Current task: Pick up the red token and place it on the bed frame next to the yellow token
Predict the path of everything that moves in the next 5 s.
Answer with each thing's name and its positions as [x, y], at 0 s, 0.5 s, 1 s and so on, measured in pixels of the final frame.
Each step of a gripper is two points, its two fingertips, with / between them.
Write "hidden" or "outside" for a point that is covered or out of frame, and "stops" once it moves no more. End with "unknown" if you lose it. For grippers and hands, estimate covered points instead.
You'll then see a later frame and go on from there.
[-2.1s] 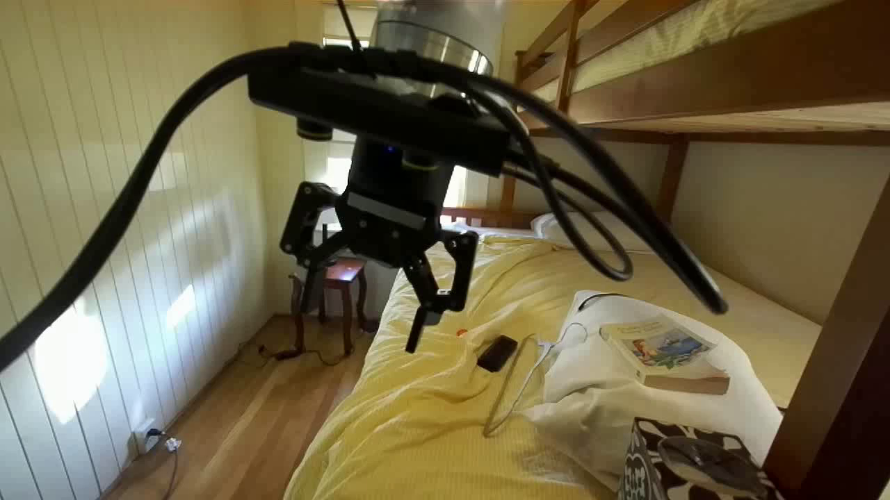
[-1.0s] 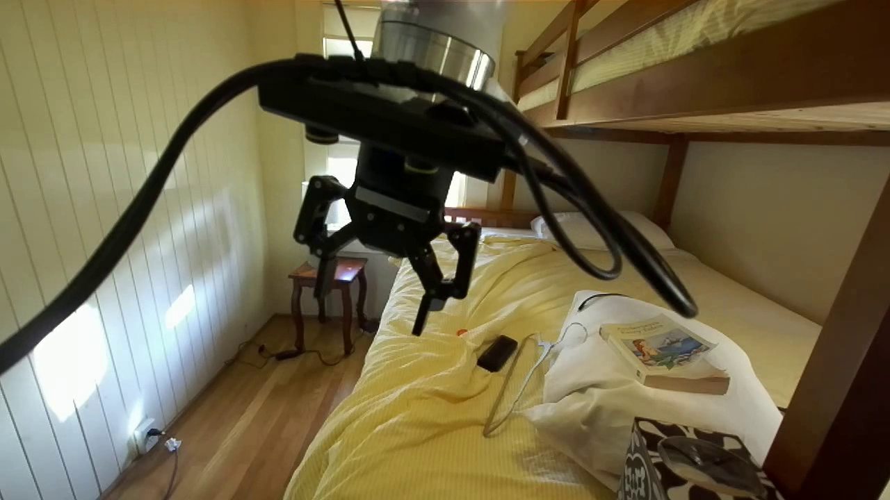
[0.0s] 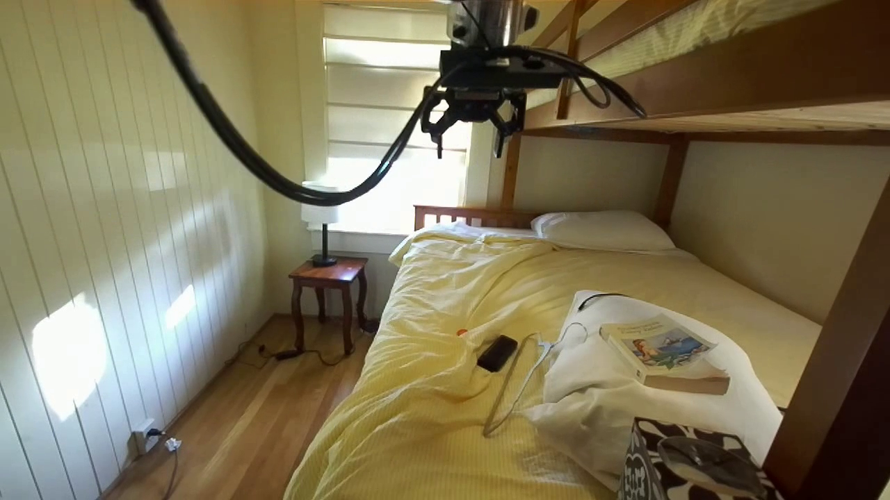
gripper: [498, 157]/[445, 158] [516, 164]/[468, 162] [516, 163]/[469, 160] [496, 204]/[456, 201] [484, 264]/[445, 255] [495, 275]/[456, 268] [495, 261]/[461, 258] [486, 269]/[455, 271] [489, 279]/[459, 283] [485, 288]/[455, 292] [479, 311]/[450, 315]

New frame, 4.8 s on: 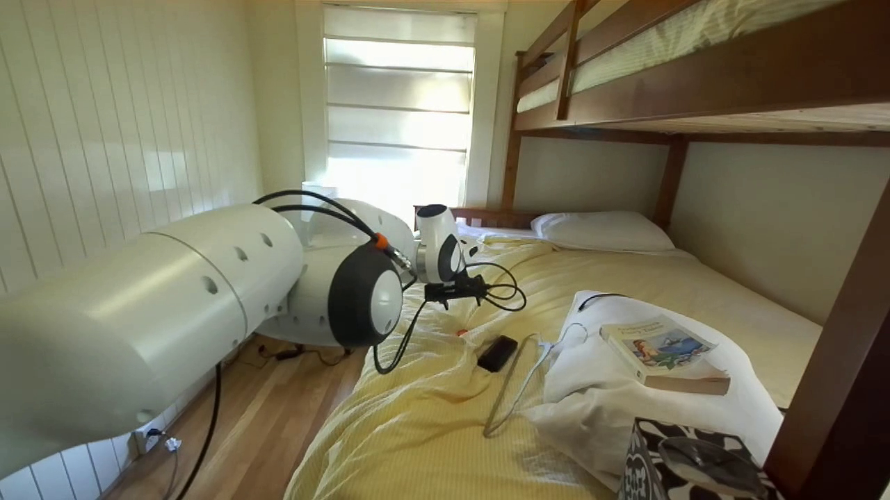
red token: [462, 332] [462, 332] [462, 332] [462, 332] [462, 332] [462, 333] [462, 334] [460, 333] [456, 310] [457, 315] [448, 315]
gripper: [478, 303]/[449, 307] [482, 321]/[453, 323] [480, 320]/[450, 324] [482, 316]/[453, 319] [476, 324]/[447, 326] [476, 332]/[450, 332] [468, 333]/[454, 333] [465, 333]/[455, 333] [463, 310]/[453, 311] [465, 315]/[455, 316] [453, 316]/[442, 314]

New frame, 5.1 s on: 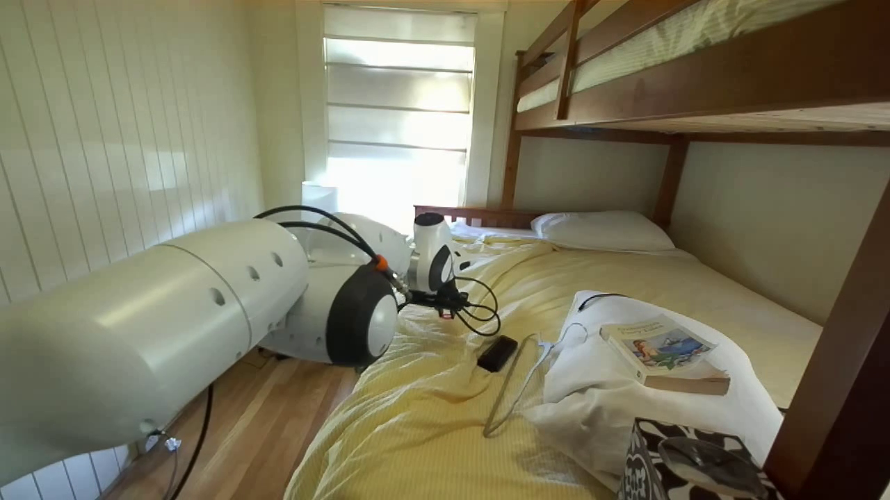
red token: [446, 315] [455, 315] hidden hidden hidden hidden [487, 332] hidden [512, 325] [513, 339] [506, 355]
gripper: [453, 316]/[443, 315] [462, 316]/[452, 315] [466, 314]/[457, 313] [467, 311]/[457, 310] [472, 302]/[462, 301] [477, 314]/[467, 314] [486, 330]/[477, 326] [490, 338]/[482, 332] [508, 327]/[499, 322] [518, 342]/[507, 336] [501, 362]/[491, 354]

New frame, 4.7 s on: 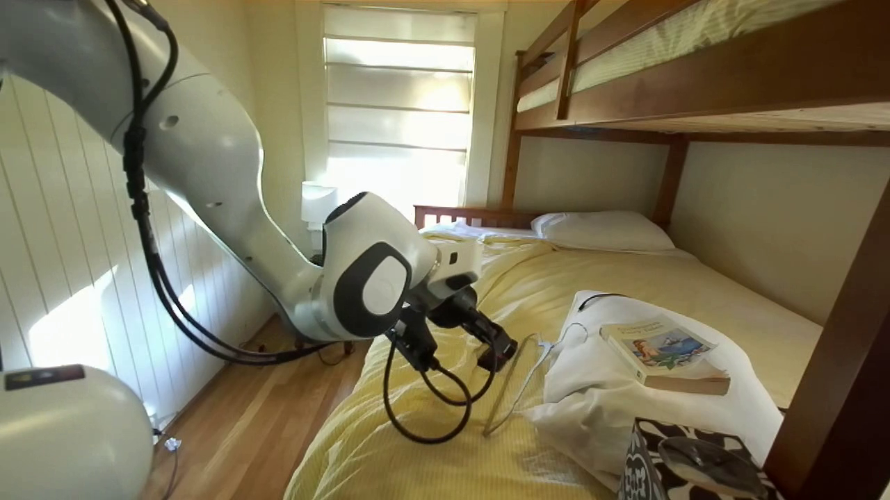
red token: [508, 347] [505, 362] [509, 380] [519, 387] [532, 393] [553, 429] [560, 463] [559, 479] hidden hidden hidden
gripper: [509, 351]/[498, 344] [503, 363]/[492, 354] [506, 380]/[496, 370] [522, 394]/[513, 379] [530, 397]/[520, 382] [553, 438]/[545, 419] [557, 470]/[551, 448] outside/[550, 477] outside outside outside/[558, 476]

